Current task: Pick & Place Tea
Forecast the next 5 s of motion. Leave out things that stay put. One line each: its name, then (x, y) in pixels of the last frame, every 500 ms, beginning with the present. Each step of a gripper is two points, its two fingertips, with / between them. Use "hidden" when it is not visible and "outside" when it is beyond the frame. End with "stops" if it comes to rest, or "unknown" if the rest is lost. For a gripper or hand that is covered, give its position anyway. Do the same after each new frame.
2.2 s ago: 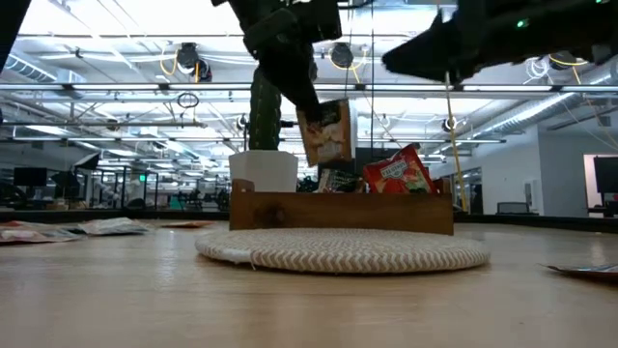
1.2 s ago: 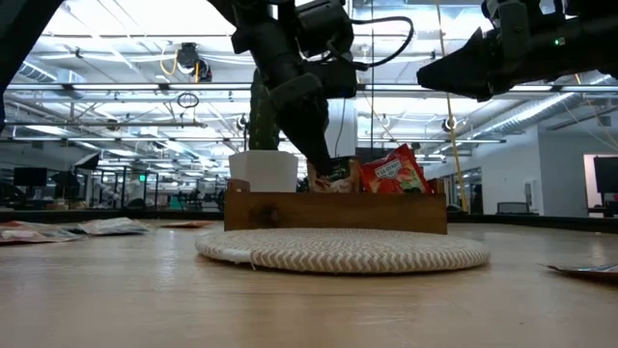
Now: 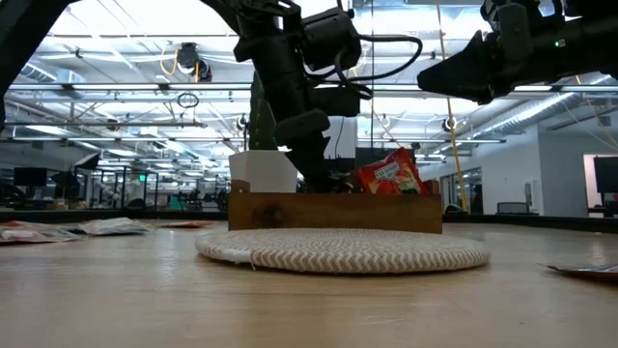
brown tea packet: (331, 200) (331, 198) (329, 192) (329, 188) (329, 188) (329, 195) stops
brown tea packet: (594, 273) (594, 273) (594, 273) (594, 273) (594, 273) (594, 273) (594, 273) (594, 273) (594, 273) (594, 273) (608, 271)
robot's left gripper: (326, 193)/(326, 193) (327, 185)/(327, 185) (327, 182)/(327, 182) (326, 168)/(326, 168) (326, 168)/(327, 168) (329, 167)/(330, 167) (332, 93)/(334, 91) (329, 44)/(331, 39) (332, 30)/(333, 25) (338, 23)/(340, 17) (342, 17)/(344, 11)
robot's right gripper: (411, 86)/(413, 91) (411, 86)/(413, 91) (411, 86)/(413, 91) (412, 87)/(413, 92) (412, 87)/(413, 92) (412, 87)/(413, 92) (413, 80)/(413, 85) (454, 20)/(435, 33) outside/(525, 100) outside outside/(611, 298)

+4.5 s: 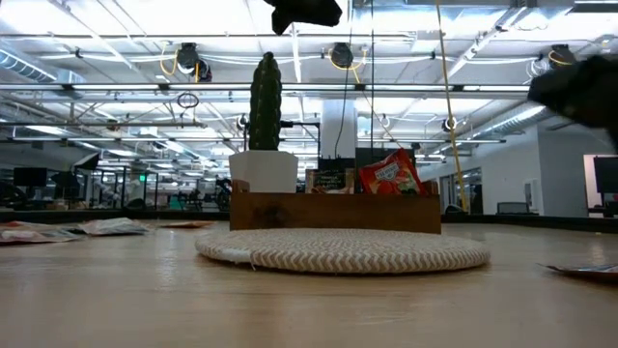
brown tea packet: (594, 273) (608, 271) (584, 226) (501, 117) (452, 52) hidden hidden hidden hidden hidden (402, 58)
robot's left gripper: (338, 23)/(340, 17) (342, 17)/(344, 11) (345, 14)/(347, 7) (352, 2)/outside (380, 40)/(384, 31) (377, 69)/(390, 46) (386, 53)/(396, 22) (401, 44)/(413, 11) (399, 57)/(411, 26) (403, 55)/(406, 44) (400, 48)/(400, 48)
robot's right gripper: outside outside/(611, 298) outside (516, 127)/(516, 127) (403, 81)/(403, 81) (390, 85)/(390, 85) (387, 85)/(387, 85) stops

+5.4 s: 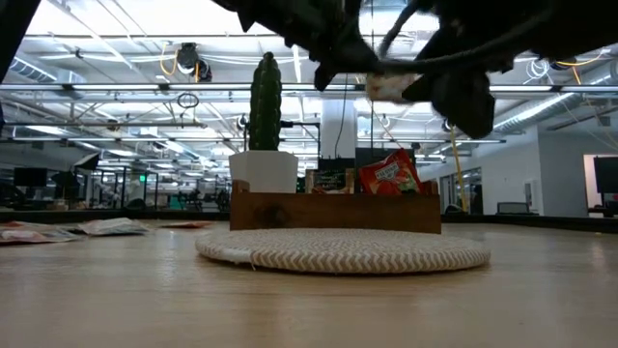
brown tea packet: (392, 81) (356, 133) (328, 125) (327, 156) (333, 173) (332, 183) (333, 194) stops
robot's left gripper: (384, 70)/(384, 70) (354, 113)/(354, 113) (324, 109)/(324, 109) (325, 144)/(325, 144) (332, 154)/(332, 154) (332, 169)/(332, 169) (332, 176)/(333, 176) (332, 177)/(332, 177) (332, 158)/(337, 157) (325, 101)/(326, 99) (346, 156)/(346, 156)
robot's right gripper: (400, 100)/(406, 77) (458, 58)/(466, 52) (465, 81)/(472, 75) (459, 75)/(467, 69) (459, 74)/(467, 69) (459, 75)/(467, 69) (459, 75)/(467, 69) (459, 75)/(467, 69) (459, 75)/(467, 70) (459, 75)/(467, 70) (460, 80)/(468, 74)

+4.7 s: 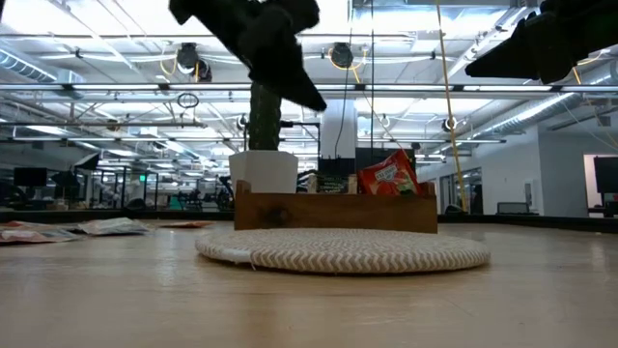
brown tea packet: (332, 199) (332, 199) (332, 202) (331, 202) (327, 202) (317, 198) (312, 194) stops
wooden tea box: (335, 211) (335, 211) (335, 211) (334, 211) (330, 211) (318, 211) (311, 211) stops
red tea packet: (389, 181) (389, 181) (389, 181) (389, 181) (387, 181) (376, 181) stops
robot's left gripper: (328, 110)/(328, 110) (337, 186)/(337, 186) (333, 203)/(333, 203) (332, 227)/(332, 227) (332, 227)/(332, 227) (329, 212)/(329, 212) (338, 191)/(338, 191) (336, 151)/(336, 150) (244, 108)/(244, 105) (134, 180)/(138, 178) (130, 200)/(137, 193)
robot's right gripper: (459, 75)/(467, 69) (462, 88)/(470, 81) (462, 88)/(470, 81) (462, 87)/(469, 80) (461, 86)/(468, 79) (461, 85)/(468, 78) (460, 84)/(468, 78) (459, 83)/(467, 76) (460, 84)/(467, 76) (459, 83)/(467, 76) (459, 88)/(466, 81)

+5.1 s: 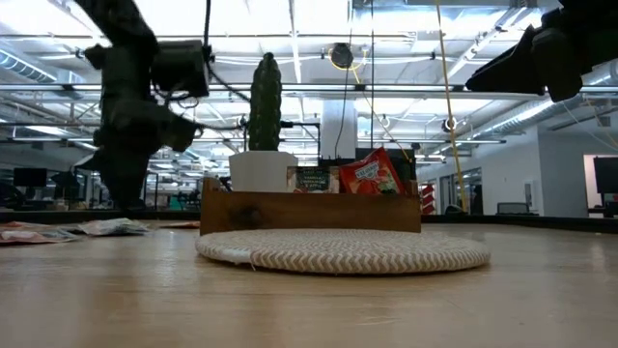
brown tea packet: (313, 193) (313, 193) (313, 193) (313, 193) (359, 196) (386, 197) stops
brown tea packet: (115, 226) (135, 215) (156, 204) (177, 192) (261, 116) (319, 65) (338, 53) (339, 56) (344, 52) (362, 92) (383, 142)
wooden tea box: (311, 211) (311, 211) (311, 211) (311, 211) (364, 213) (396, 214) stops
red tea packet: (372, 180) (372, 180) (372, 180) (372, 180) (419, 180) (448, 181) stops
robot's left gripper: (124, 212)/(131, 204) (108, 234)/(117, 227) (115, 233)/(119, 230) (178, 184)/(178, 184) (255, 90)/(255, 90) (317, 63)/(317, 63) (328, 41)/(328, 41) (324, 50)/(324, 50) (315, 41)/(317, 40) (277, 52)/(279, 50) (269, 66)/(270, 64)
robot's right gripper: (459, 89)/(466, 82) (459, 89)/(466, 82) (459, 89)/(466, 82) (458, 89)/(465, 82) (429, 90)/(436, 84) (369, 72)/(374, 74) (349, 69)/(354, 74) (350, 67)/(352, 69) (357, 58)/(357, 58) (381, 76)/(381, 76) (404, 153)/(404, 153)

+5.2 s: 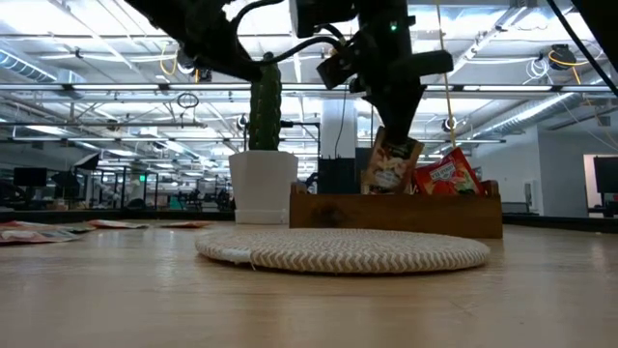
brown tea packet: (391, 162) (389, 173) (387, 185) (385, 191) (383, 192) (384, 194) (386, 197) (388, 199) (386, 196) stops
robot's right gripper: (400, 152)/(400, 152) (399, 171)/(399, 171) (387, 186)/(387, 186) (379, 186)/(376, 182) (364, 145)/(361, 144) (377, 199)/(377, 199) (383, 220)/(383, 220) (394, 229)/(394, 229) (381, 202)/(381, 202) (452, 154)/(452, 154) (492, 235)/(492, 235)

